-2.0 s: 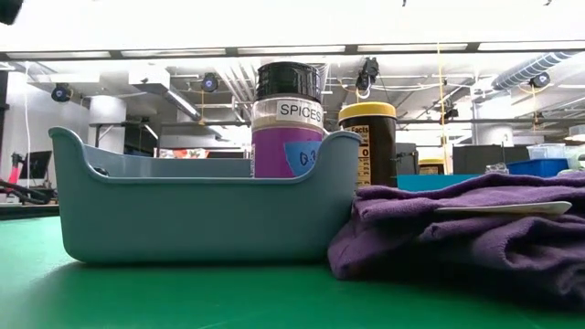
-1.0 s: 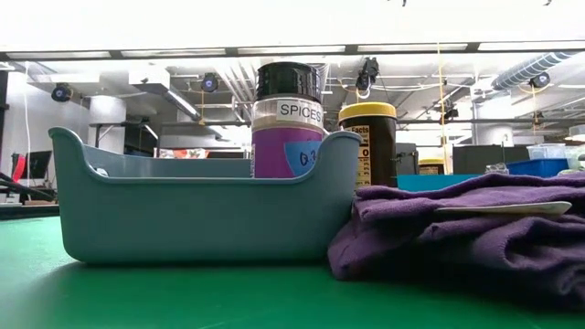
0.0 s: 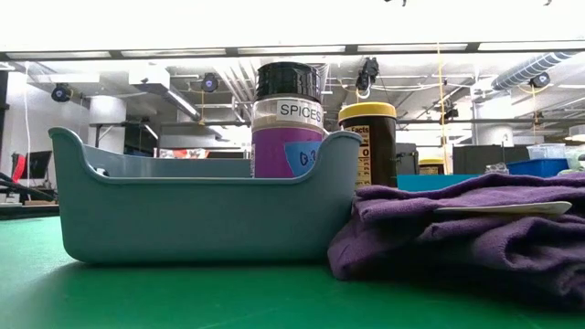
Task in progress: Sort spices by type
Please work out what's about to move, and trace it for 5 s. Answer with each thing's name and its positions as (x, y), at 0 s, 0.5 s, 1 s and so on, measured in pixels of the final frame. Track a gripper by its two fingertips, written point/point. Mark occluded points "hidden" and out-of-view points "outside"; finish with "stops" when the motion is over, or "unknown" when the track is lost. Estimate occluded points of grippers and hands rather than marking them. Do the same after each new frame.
orange spice jar with black lid: hidden hidden hidden hidden hidden (127, 17) (171, 25) (189, 54) (178, 105) (169, 144) (170, 153)
robot's left gripper: outside outside outside outside outside outside outside (205, 32)/outside (195, 83)/(177, 56) (192, 109)/(169, 88) (194, 118)/(170, 98)
robot's right gripper: outside/(384, 2) outside/(384, 2) outside/(384, 2) outside/(384, 2) outside/(394, 9) outside/(430, 12) outside/(434, 6) stops

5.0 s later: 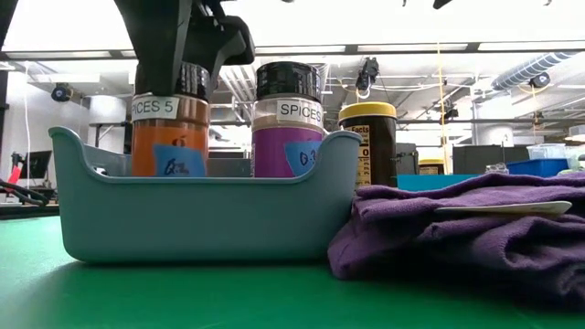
orange spice jar with black lid: (170, 153) (180, 157) stops
robot's left gripper: (194, 118)/(170, 98) (208, 124)/(176, 102) (206, 94)/(171, 64) (220, 19)/outside outside (145, 21)/(148, 9) (146, 0)/outside outside outside outside outside
robot's right gripper: outside/(433, 9) outside/(433, 9) outside/(432, 9) outside/(433, 10) (405, 18)/(419, 33) outside/(493, 11) outside outside outside outside outside

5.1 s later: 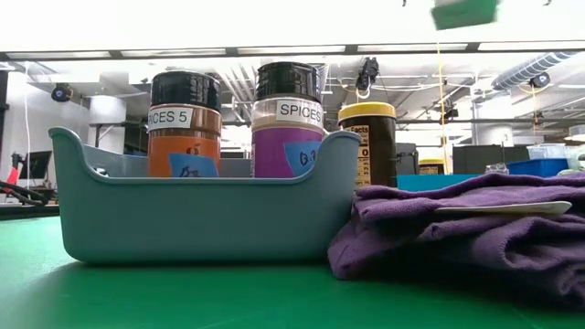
small spice bottle with dark label: (464, 11) (316, 20) (296, 37) (295, 38) (296, 33) (296, 28) (298, 19) (295, 9) hidden hidden hidden
robot's left gripper: outside outside (222, 13)/outside (263, 37)/(267, 21) (270, 61)/(274, 49) (272, 58)/(274, 52) (276, 50)/(278, 44) (286, 16)/(288, 7) outside outside outside
robot's right gripper: outside (300, 9)/(305, 19) (288, 39)/(288, 45) (288, 39)/(288, 44) (288, 33)/(287, 37) (286, 26)/(286, 32) (283, 18)/(285, 32) outside outside outside outside

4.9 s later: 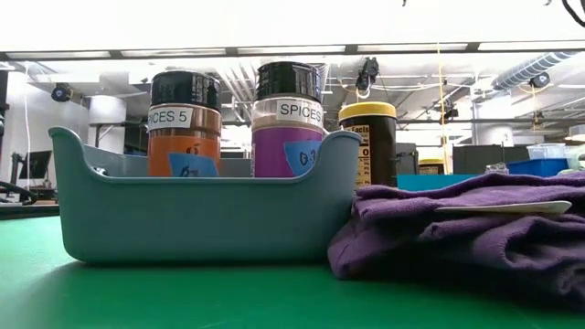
small spice bottle with dark label: hidden hidden hidden hidden (309, 2) (304, 3) (247, 56) hidden hidden hidden hidden
robot's left gripper: outside outside outside outside outside outside (250, 41)/(254, 37) (183, 119)/(191, 119) (170, 140)/(179, 141) (168, 157)/(178, 158) (169, 170)/(179, 171)
robot's right gripper: outside outside outside outside outside outside outside outside/(319, 8) (316, 10)/(322, 23) (320, 21)/(325, 31) (321, 24)/(327, 34)

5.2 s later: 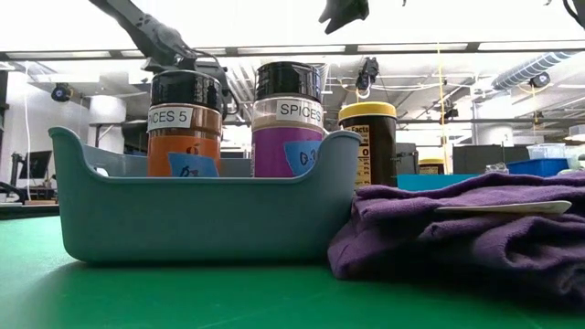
robot's left gripper: (171, 172)/(180, 173) (169, 177)/(179, 178) (168, 180)/(178, 182) (162, 180)/(183, 183) (161, 166)/(181, 170) (186, 129)/(201, 132) (219, 70)/(221, 51) (190, 11)/outside (190, 17)/outside (195, 26)/(203, 9) (195, 26)/(203, 10)
robot's right gripper: (321, 25)/(327, 34) (321, 24)/(327, 34) (321, 24)/(327, 34) (321, 24)/(327, 34) (321, 24)/(328, 35) (321, 24)/(330, 37) (326, 36)/(339, 49) (277, 100)/(294, 109) (270, 155)/(293, 162) (270, 176)/(293, 181) (271, 190)/(293, 193)

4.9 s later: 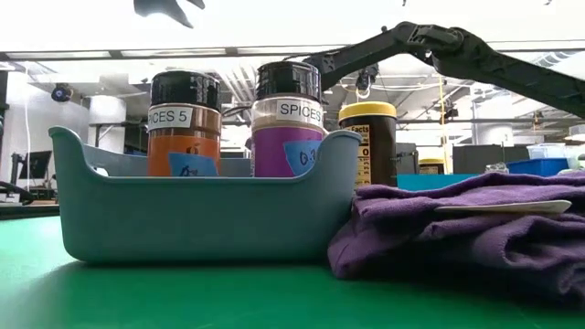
robot's right gripper: (271, 186)/(293, 190) (272, 191)/(287, 194) (277, 192)/(283, 193) (280, 168)/(280, 169) (265, 164)/(278, 167) (264, 170)/(283, 175) (262, 182)/(279, 187) (262, 187)/(279, 191) (266, 191)/(278, 194) (264, 186)/(276, 189) (266, 178)/(277, 181)

